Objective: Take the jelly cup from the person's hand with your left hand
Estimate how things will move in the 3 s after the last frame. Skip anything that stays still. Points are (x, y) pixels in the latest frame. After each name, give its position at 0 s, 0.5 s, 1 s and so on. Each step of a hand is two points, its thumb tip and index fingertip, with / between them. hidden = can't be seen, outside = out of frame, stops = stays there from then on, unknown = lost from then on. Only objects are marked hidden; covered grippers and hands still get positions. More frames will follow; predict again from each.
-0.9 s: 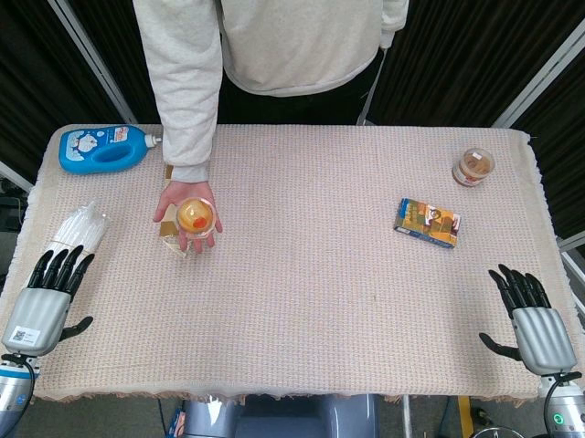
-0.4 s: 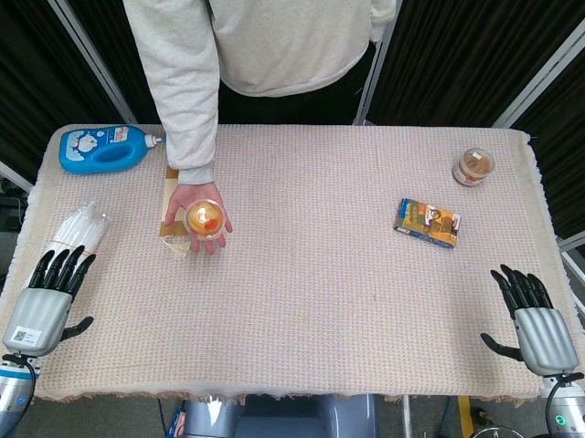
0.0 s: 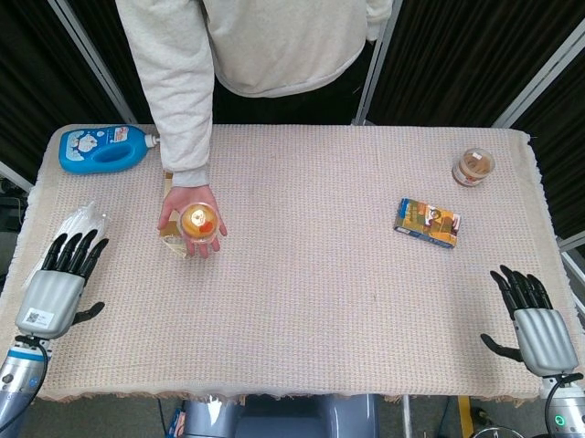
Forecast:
orange jelly cup: (198, 222) (197, 224) (197, 224) (195, 227) (201, 220) (193, 235) (171, 278)
left robot hand: (103, 304)/(107, 239) (144, 263)/(151, 198) (186, 255)/(197, 195) (185, 247)/(192, 200) (191, 237)/(197, 195) (181, 254)/(189, 213) (158, 294)/(169, 257)

